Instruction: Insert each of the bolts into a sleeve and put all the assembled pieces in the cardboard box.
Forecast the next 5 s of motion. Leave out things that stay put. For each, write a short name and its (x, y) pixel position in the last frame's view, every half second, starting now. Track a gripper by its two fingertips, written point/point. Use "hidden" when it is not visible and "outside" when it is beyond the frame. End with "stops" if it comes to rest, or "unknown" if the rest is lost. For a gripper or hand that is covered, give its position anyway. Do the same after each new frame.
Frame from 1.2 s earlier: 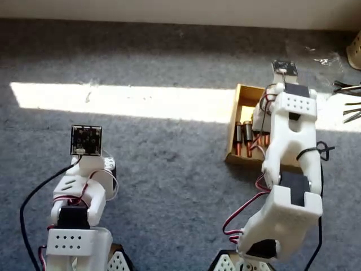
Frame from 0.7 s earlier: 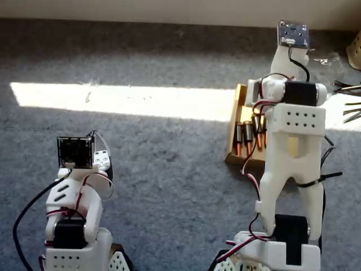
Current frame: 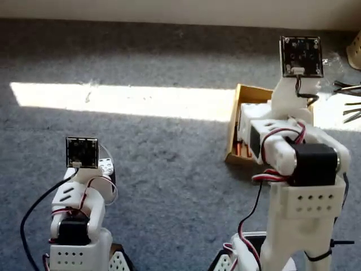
left gripper: (96, 145)/(92, 145) (100, 159)/(96, 159) (103, 172)/(99, 172) (104, 178)/(100, 178) stops
right gripper: (280, 117)/(267, 116) (270, 139)/(261, 138) (262, 158)/(255, 158) (257, 172)/(252, 172) (255, 179)/(251, 179) stops

